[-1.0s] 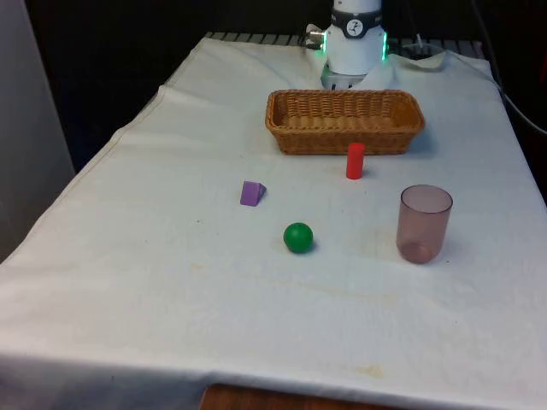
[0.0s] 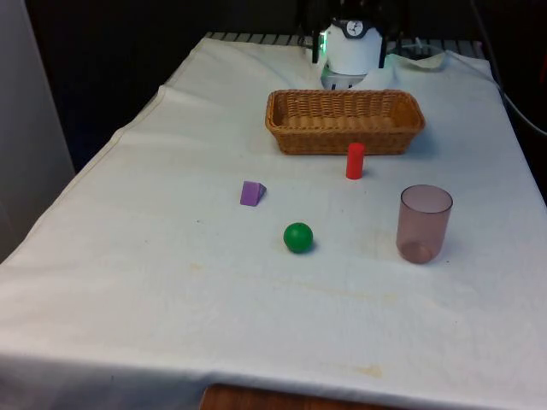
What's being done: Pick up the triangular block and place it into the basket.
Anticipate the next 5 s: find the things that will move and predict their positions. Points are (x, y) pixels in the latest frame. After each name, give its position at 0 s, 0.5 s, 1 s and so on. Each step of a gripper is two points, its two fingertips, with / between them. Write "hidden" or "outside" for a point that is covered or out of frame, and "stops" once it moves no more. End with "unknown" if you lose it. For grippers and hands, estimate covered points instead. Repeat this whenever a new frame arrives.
purple triangular block: (253, 193) (253, 193) (253, 193) (253, 193) (253, 193) (253, 193) (253, 193) (254, 186) (255, 174) (256, 157) (262, 127)
black two-finger gripper: (315, 61)/(381, 67) (287, 79)/(351, 85) (260, 96)/(321, 104) (245, 118)/(303, 127) (240, 140)/(293, 149) (237, 158)/(283, 167) (233, 176)/(272, 184) (235, 177)/(267, 184) (240, 166)/(267, 172) (245, 152)/(268, 155) (251, 123)/(273, 126)

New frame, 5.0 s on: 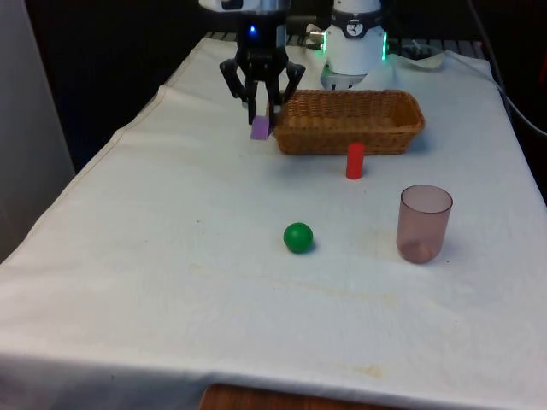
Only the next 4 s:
purple triangular block: (262, 127) (273, 108) (291, 98) (310, 96) (328, 100) (340, 111) (343, 122) stops
black two-finger gripper: (251, 123)/(273, 126) (262, 105)/(284, 107) (281, 96)/(302, 97) (300, 93)/(320, 94) (318, 99)/(338, 98) (330, 110)/(350, 109) (329, 115)/(360, 115) (320, 106)/(370, 106) (318, 96)/(371, 95)

